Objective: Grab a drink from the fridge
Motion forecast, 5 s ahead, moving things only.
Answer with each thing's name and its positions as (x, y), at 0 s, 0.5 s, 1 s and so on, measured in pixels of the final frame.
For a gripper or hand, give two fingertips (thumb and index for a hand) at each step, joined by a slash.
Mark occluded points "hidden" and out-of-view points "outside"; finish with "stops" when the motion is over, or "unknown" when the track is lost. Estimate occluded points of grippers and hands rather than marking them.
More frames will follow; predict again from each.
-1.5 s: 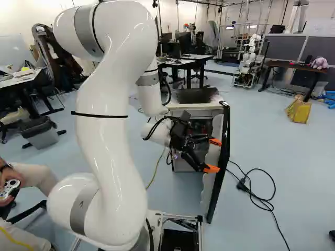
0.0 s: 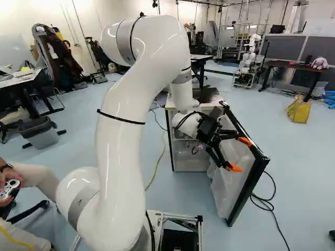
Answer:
gripper: (251, 145)/(242, 170) (241, 140)/(239, 164) (230, 135)/(236, 158) (220, 130)/(232, 151) (208, 124)/(225, 140) (196, 120)/(216, 131) (183, 118)/(206, 124) (171, 119)/(195, 123) (162, 122)/(186, 123) (164, 123)/(188, 124) (171, 125)/(194, 126)

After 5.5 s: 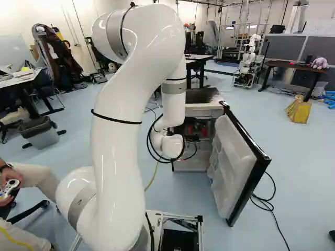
gripper: (177, 128)/(199, 129) (182, 130)/(203, 131) (186, 131)/(206, 132) (186, 130)/(206, 131) (186, 128)/(205, 129) (186, 127)/(205, 128) (186, 128)/(204, 129) (186, 129)/(203, 131) stops
hand on the right: (4, 186)/(21, 185) (5, 186)/(22, 185) (8, 185)/(23, 185) (10, 186)/(24, 186) (10, 188)/(24, 188) (10, 188)/(24, 187) (10, 187)/(24, 187) (9, 187)/(24, 186) (9, 187)/(24, 186) (10, 187)/(24, 187) (12, 184)/(24, 187)

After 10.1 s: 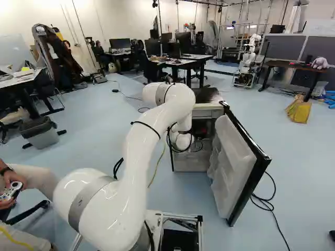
gripper: (190, 129)/(205, 132) (192, 129)/(206, 132) (194, 128)/(208, 132) (196, 128)/(209, 131) (198, 128)/(209, 132) (199, 129)/(208, 132) (200, 129)/(208, 132) (200, 130)/(208, 133) (200, 131)/(207, 134) (199, 132)/(207, 135) (197, 133)/(205, 136)

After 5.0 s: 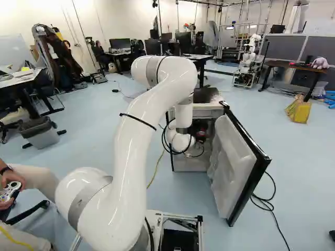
red soda can: (200, 137) (198, 138) (194, 138) (189, 139) (187, 137) (186, 136) (185, 135) (185, 133) (185, 127) (184, 121) (184, 117)
gripper: (197, 133)/(205, 136) (194, 134)/(203, 138) (190, 134)/(199, 137) (186, 134)/(195, 137) (184, 133)/(193, 136) (182, 131)/(192, 134) (181, 131)/(191, 134) (181, 128)/(191, 131) (180, 122)/(190, 125) (180, 116)/(190, 119) (180, 111)/(190, 115)

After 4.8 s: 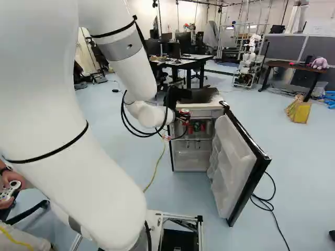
red soda can: (184, 118) (183, 115) (183, 111) (183, 106) (183, 106) (182, 102) (182, 98) (183, 97) stops
gripper: (180, 112)/(190, 116) (179, 109)/(189, 112) (179, 105)/(189, 108) (178, 100)/(188, 104) (178, 100)/(188, 103) (178, 95)/(187, 98) (178, 92)/(187, 95) (179, 91)/(188, 94) (180, 90)/(189, 93) stops

